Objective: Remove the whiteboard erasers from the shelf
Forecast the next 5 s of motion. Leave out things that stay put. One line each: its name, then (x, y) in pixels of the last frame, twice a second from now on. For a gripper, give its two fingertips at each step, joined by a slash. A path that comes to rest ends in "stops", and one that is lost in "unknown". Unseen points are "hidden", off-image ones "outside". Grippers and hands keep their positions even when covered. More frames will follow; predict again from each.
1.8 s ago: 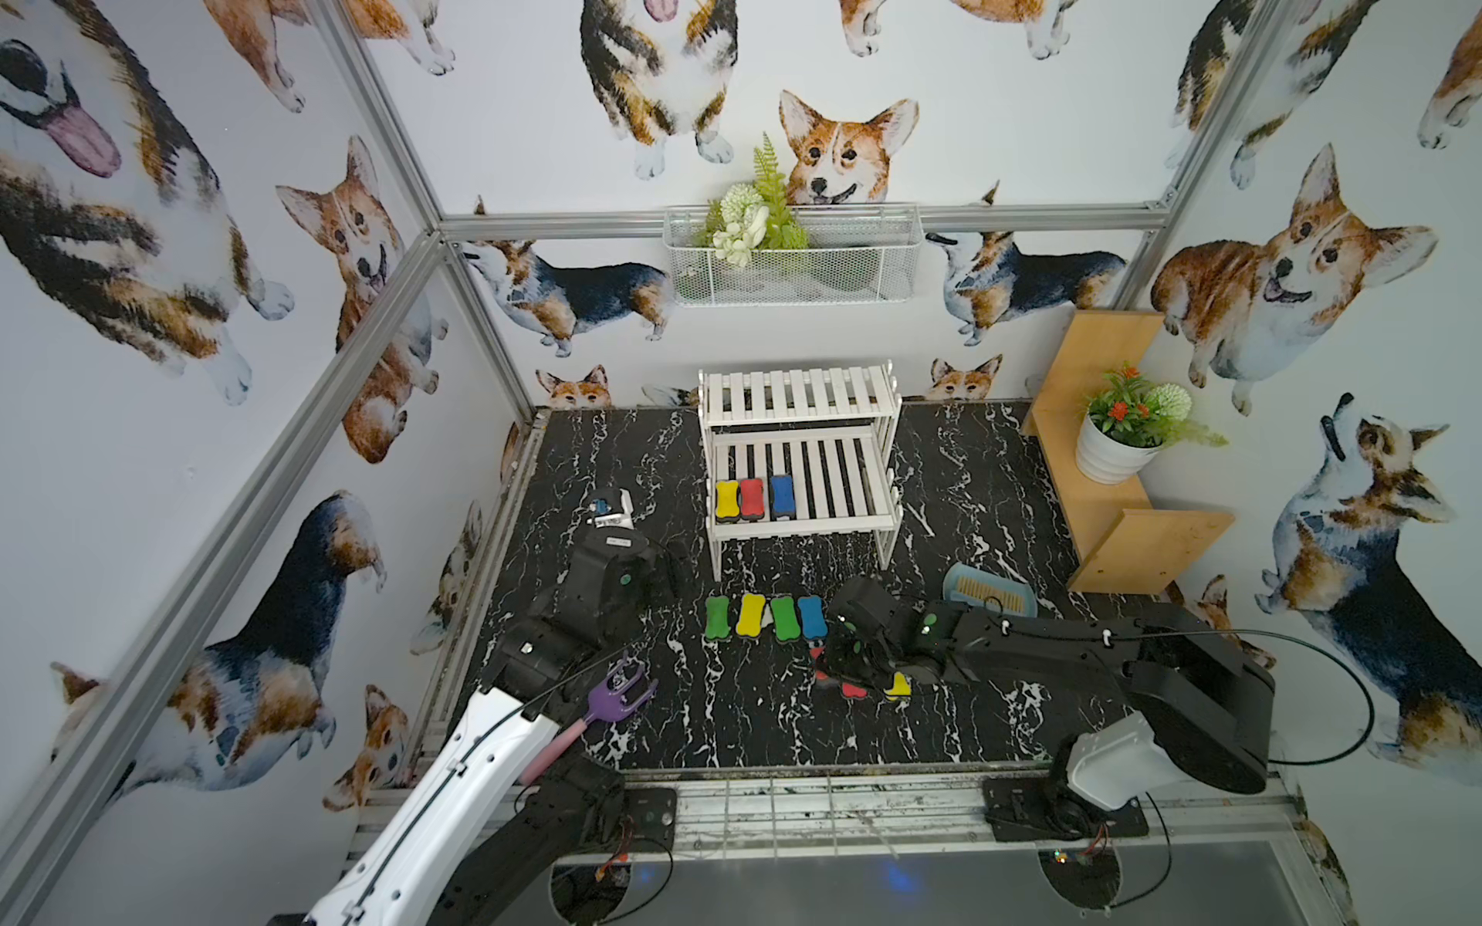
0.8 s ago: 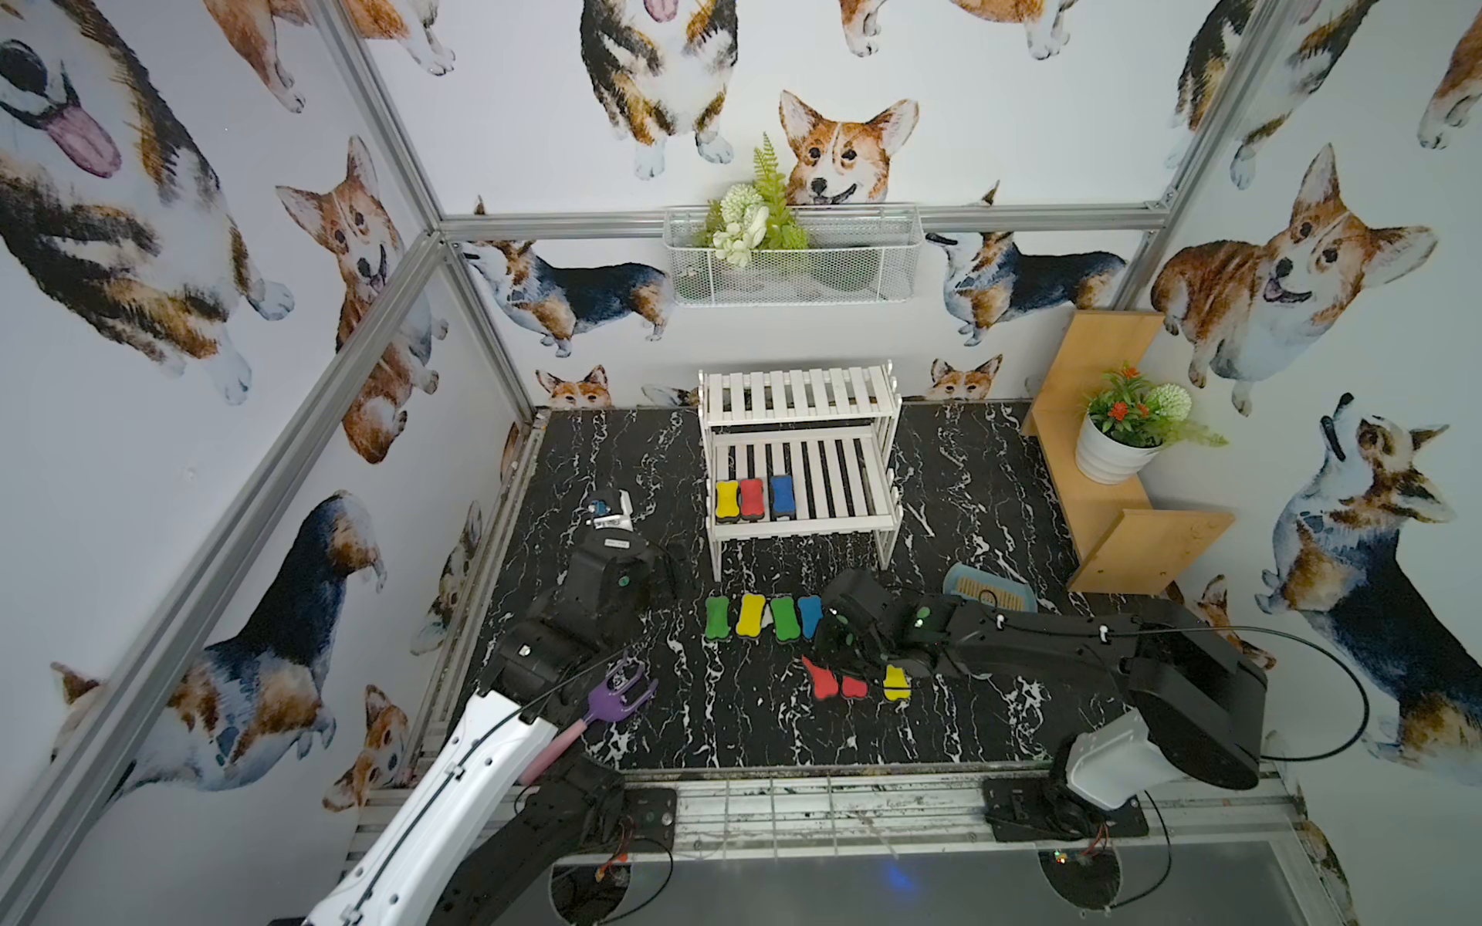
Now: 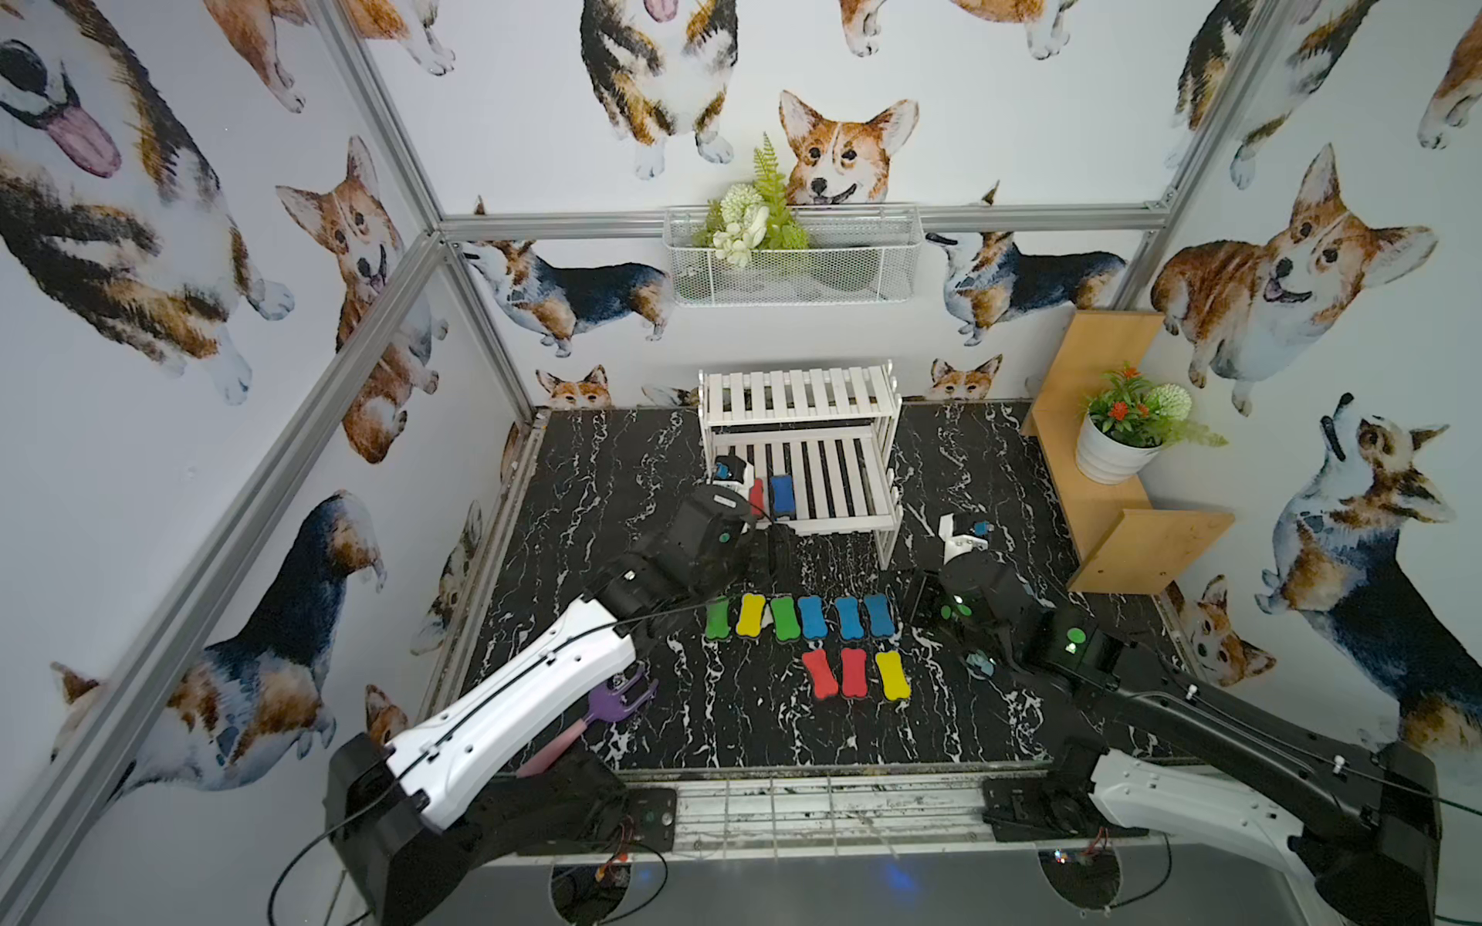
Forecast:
blue eraser: (783, 495) hidden hidden hidden hidden hidden hidden hidden (785, 683) stops
left gripper: (757, 526)/(794, 537) (772, 497)/(809, 504) (767, 495)/(802, 500) (770, 495)/(797, 498) (771, 495)/(797, 498) (766, 493)/(792, 498) (766, 636)/(792, 641) (773, 672)/(799, 676) (771, 678)/(801, 683) (765, 629)/(801, 636) (746, 522)/(783, 529)
right gripper: (908, 620)/(933, 595) (916, 616)/(941, 587) (937, 596)/(953, 562) (944, 589)/(956, 552) (947, 583)/(959, 546) (947, 581)/(959, 544) (933, 577)/(953, 540) (943, 568)/(962, 531) stops

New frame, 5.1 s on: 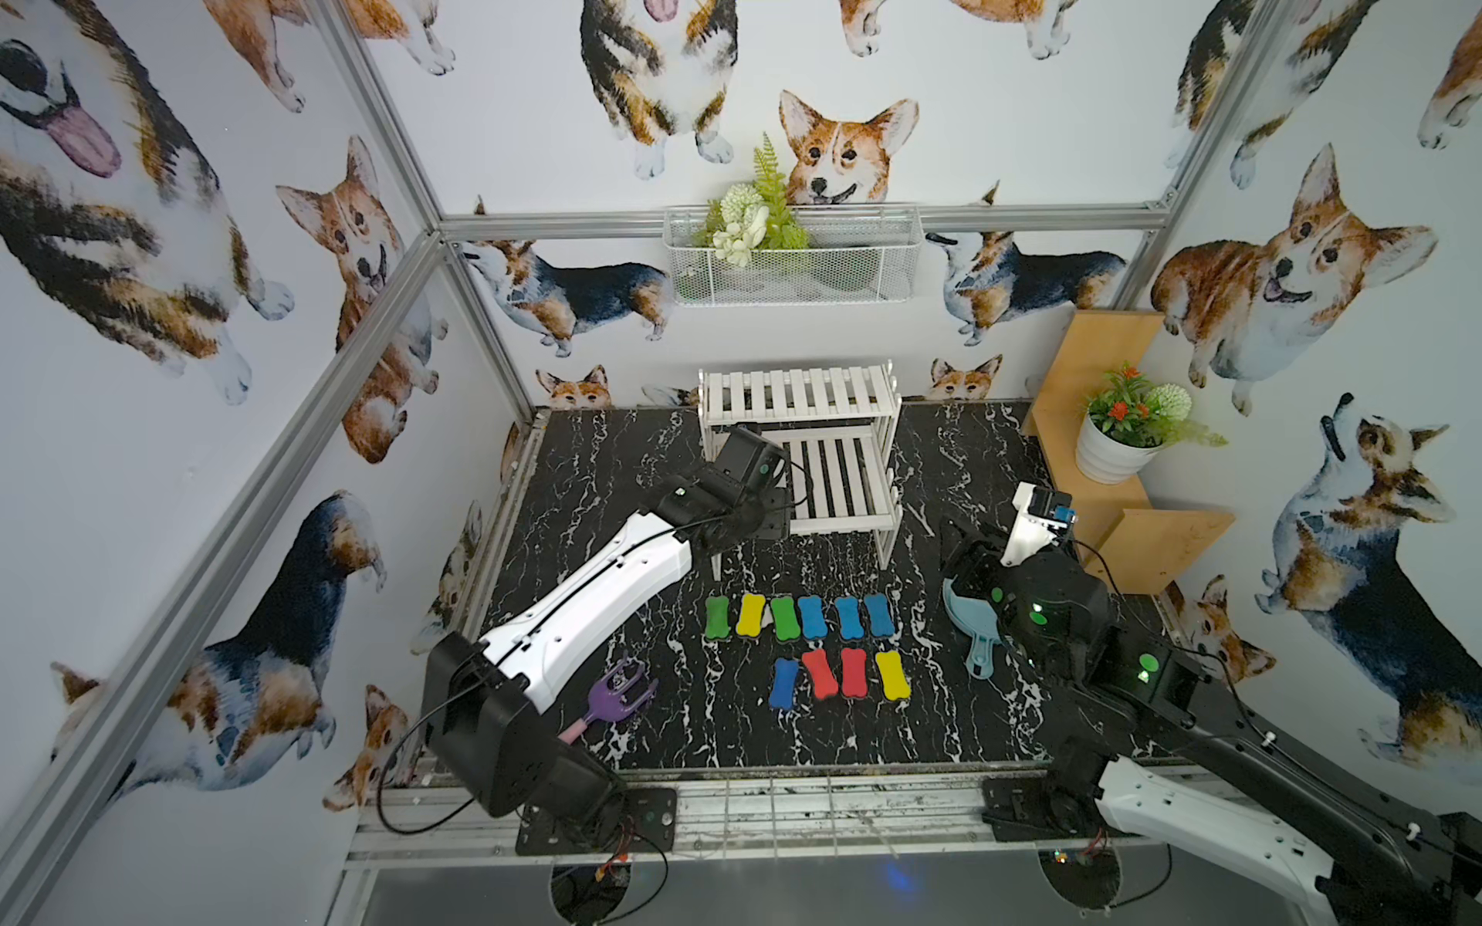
left gripper: (743, 507)/(780, 514) (746, 500)/(783, 505) (746, 500)/(780, 505) (743, 491)/(776, 496) (743, 493)/(770, 497) (742, 499)/(768, 504) (737, 554)/(763, 558) (734, 668)/(759, 672) (743, 670)/(770, 675) (738, 657)/(773, 662) (727, 547)/(762, 551)

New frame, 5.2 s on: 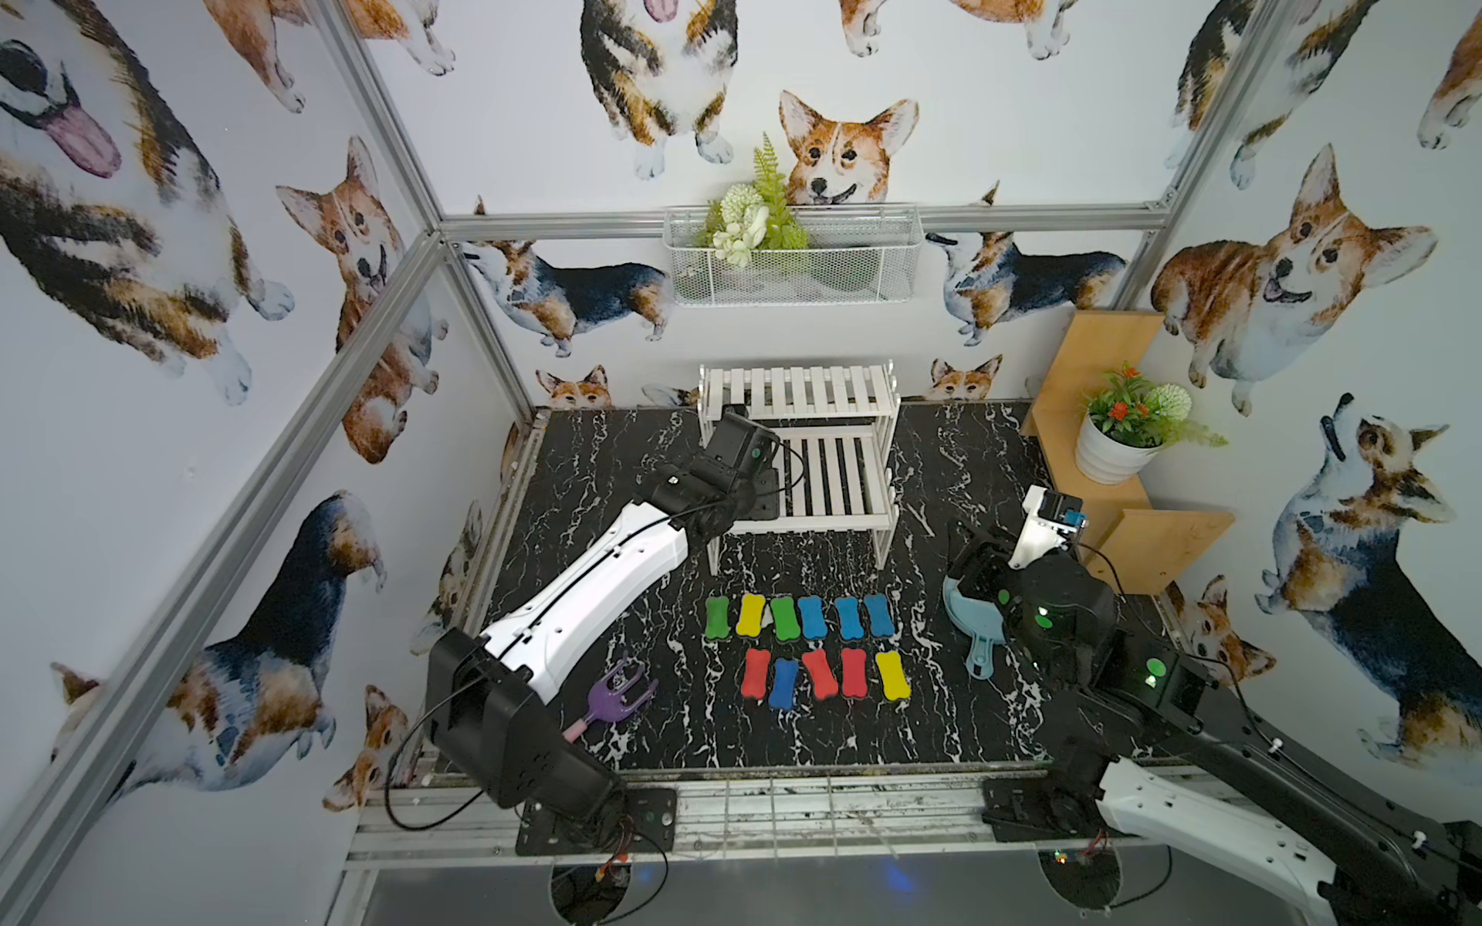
left gripper: (722, 495)/(757, 500) (716, 495)/(751, 500) (718, 496)/(751, 501) (721, 496)/(751, 500) (720, 493)/(746, 498) (716, 555)/(742, 559) (712, 616)/(738, 621) (706, 668)/(732, 673) (705, 671)/(735, 676) (671, 609)/(706, 616) (572, 519)/(616, 523)

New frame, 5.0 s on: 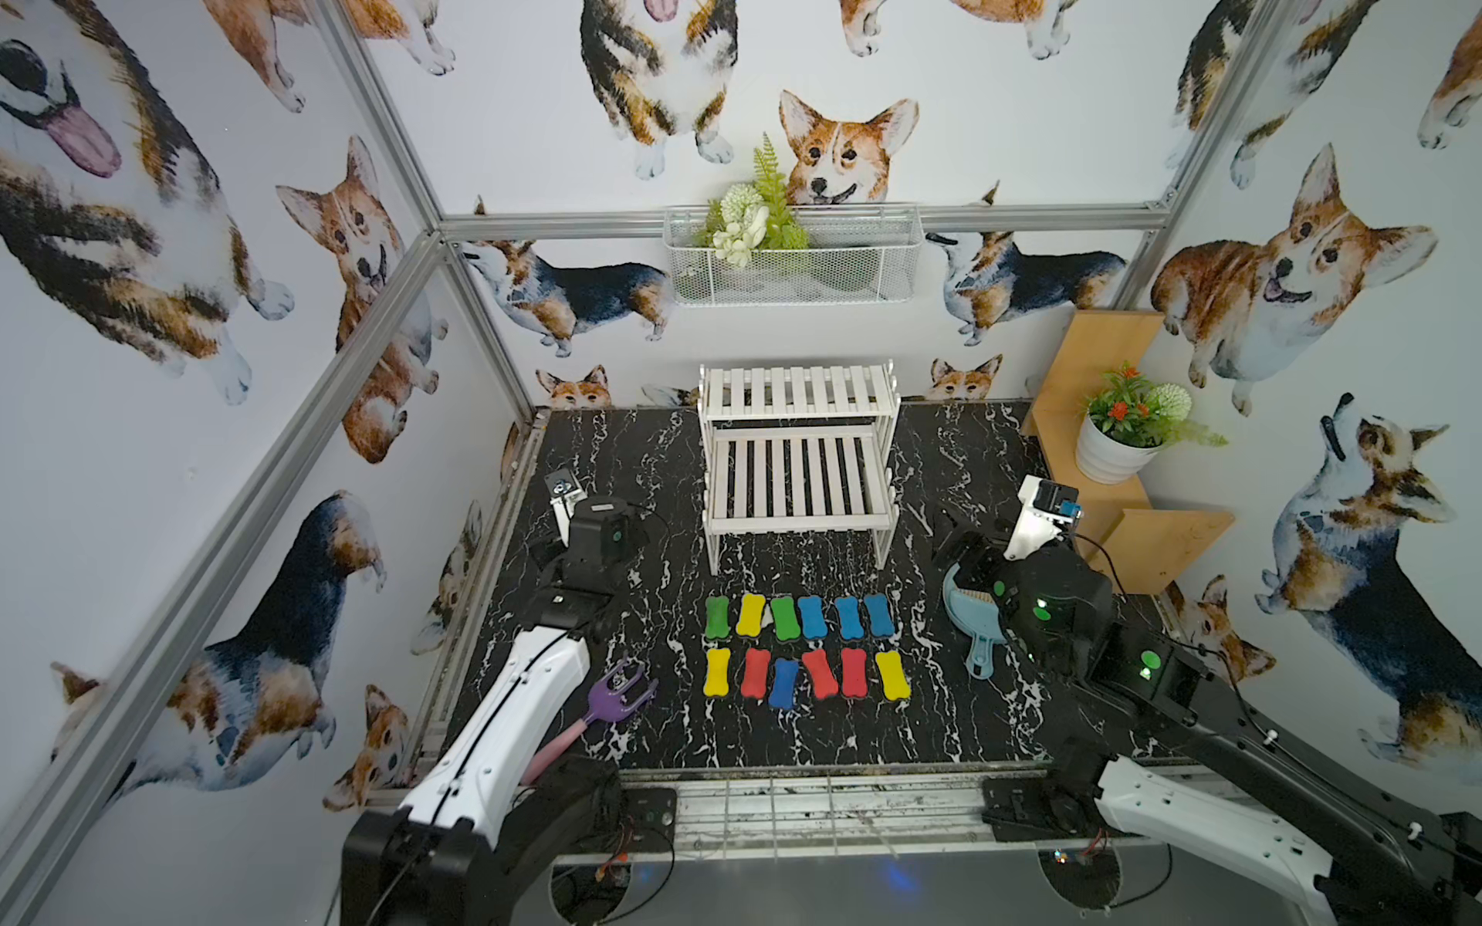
left gripper: (572, 519)/(616, 523) (567, 546)/(634, 543) (563, 574)/(653, 563) stops
right gripper: (935, 556)/(959, 519) (934, 549)/(962, 516) (933, 542)/(966, 514) (977, 542)/(1061, 539) (972, 569)/(1058, 572) (980, 573)/(1066, 583) stops

